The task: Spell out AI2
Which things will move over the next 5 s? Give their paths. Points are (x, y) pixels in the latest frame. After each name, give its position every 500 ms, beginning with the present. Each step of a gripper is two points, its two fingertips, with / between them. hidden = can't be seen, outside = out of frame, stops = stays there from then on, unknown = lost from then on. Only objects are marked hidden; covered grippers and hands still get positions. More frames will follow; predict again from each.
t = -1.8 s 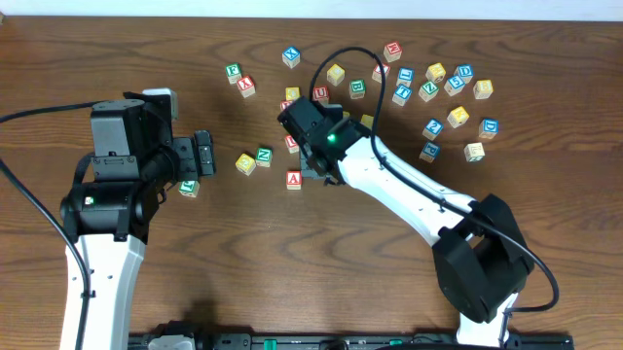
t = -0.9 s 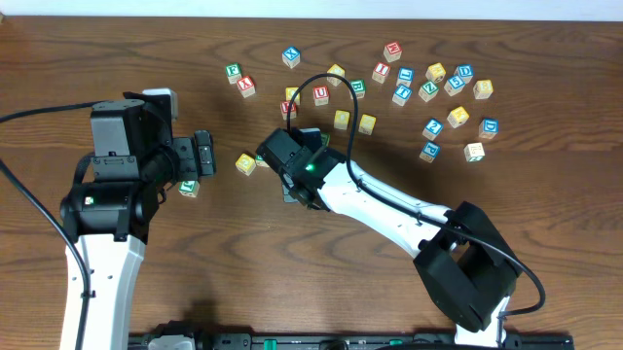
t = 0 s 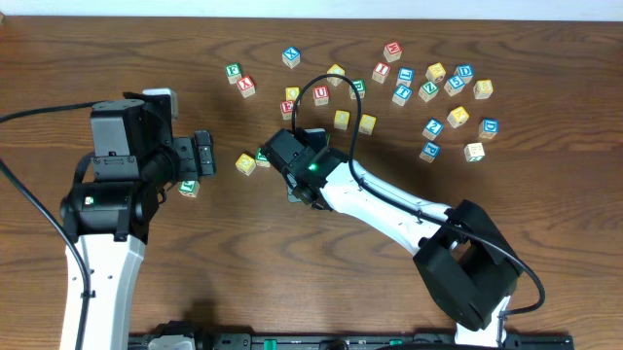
robot's right gripper: (309, 182)/(320, 180) (305, 181)/(322, 178) (313, 176)/(333, 168) (309, 188)/(328, 178) (310, 189)/(326, 180) (310, 187)/(324, 180) (309, 186)/(322, 178) (312, 188)/(325, 180) (314, 184)/(327, 179) (305, 186)/(319, 182) (301, 187)/(315, 184)

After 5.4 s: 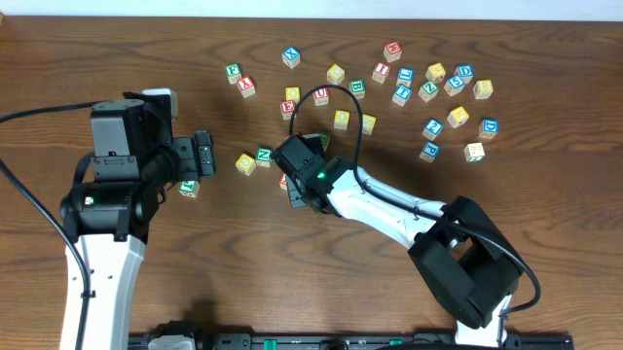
robot's right gripper: (302, 186)/(317, 183) (301, 188)/(316, 184) (301, 185)/(316, 182) (323, 158)/(352, 153) (401, 144)/(431, 152) (408, 136)/(433, 154) (432, 108)/(458, 131) (429, 104)/(458, 123) (431, 102)/(456, 123) (426, 109)/(450, 128) (424, 116)/(447, 134)

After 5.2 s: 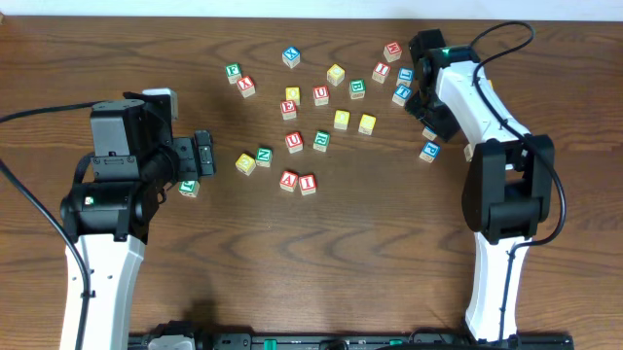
blue number 2 block: (431, 129) (431, 129) (431, 129) (431, 129) (431, 129) (430, 129) (430, 129) (430, 129) (428, 122) (405, 116) (357, 129)
robot's right gripper: (427, 116)/(449, 134) (430, 116)/(451, 133) (431, 114)/(452, 131) (431, 119)/(449, 134) (429, 118)/(447, 132) (431, 121)/(441, 129) (434, 123)/(439, 127) (434, 123)/(439, 127) (434, 117)/(439, 120) (404, 99)/(411, 101) (354, 124)/(361, 124)

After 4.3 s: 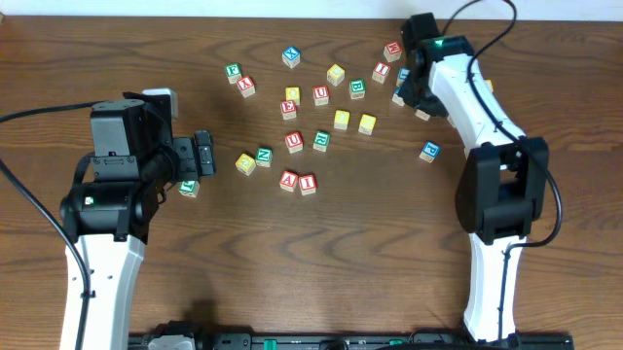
blue number 2 block: (424, 111) (376, 124) (350, 140) (335, 156) (337, 155) (333, 146) hidden hidden hidden hidden hidden
robot's right gripper: (424, 102)/(431, 105) (371, 110)/(378, 111) (345, 137)/(352, 137) (332, 150)/(339, 149) (334, 149)/(341, 149) (329, 140)/(336, 139) (343, 169)/(350, 169) (336, 173)/(343, 172) (326, 173)/(333, 172) stops

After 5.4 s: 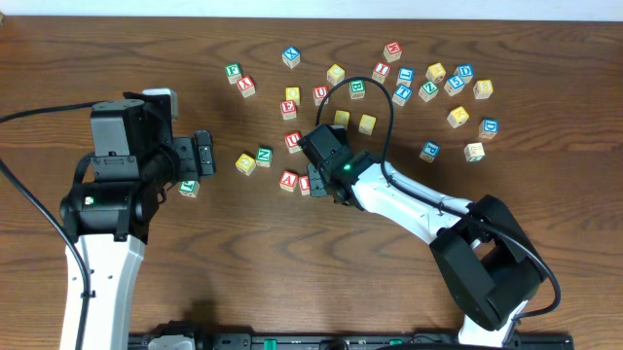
robot's left gripper: (157, 143)/(209, 140) (157, 143)/(209, 140) (157, 143)/(209, 140) (157, 143)/(209, 140) (157, 143)/(209, 140) (157, 143)/(209, 140) (157, 143)/(209, 140) (157, 143)/(209, 140) (168, 143)/(207, 141) (235, 175)/(246, 176) (244, 172)/(246, 172)
robot's right gripper: (325, 176)/(331, 175) (325, 176)/(331, 175) (327, 177)/(334, 176) (324, 179)/(338, 175) (322, 179)/(340, 175) (321, 178)/(341, 173) (321, 171)/(340, 167) (331, 158)/(350, 154) (370, 131)/(395, 129) (385, 125)/(412, 125) (402, 126)/(427, 127)

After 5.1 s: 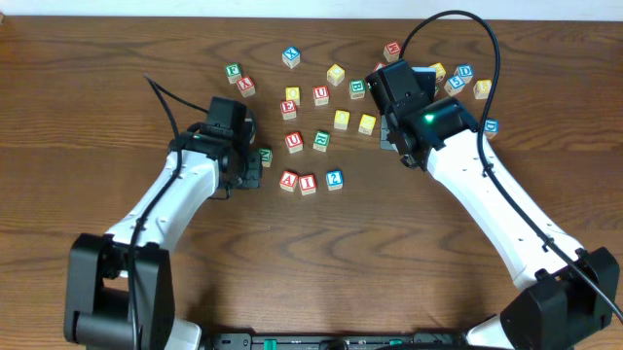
red letter A block: (288, 181) (288, 181) (289, 181) (289, 181) (290, 181) (302, 184) stops
red letter I block: (308, 184) (308, 184) (308, 184) (308, 184) (308, 184) (317, 184) stops
robot's left gripper: (245, 175)/(247, 176) (265, 174)/(267, 174) (265, 169)/(266, 170) (269, 175)/(271, 175) (276, 178)/(277, 179) (289, 186)/(291, 187) (291, 188)/(292, 188) (292, 186)/(293, 187) stops
robot's right gripper: (401, 126)/(427, 127) (402, 126)/(427, 127) (402, 127)/(427, 128) (402, 127)/(427, 128) (402, 127)/(426, 128) (402, 127)/(426, 128) (402, 127)/(427, 128) (374, 149)/(396, 150) (356, 170)/(373, 170) (382, 154)/(400, 157) (396, 150)/(413, 154)

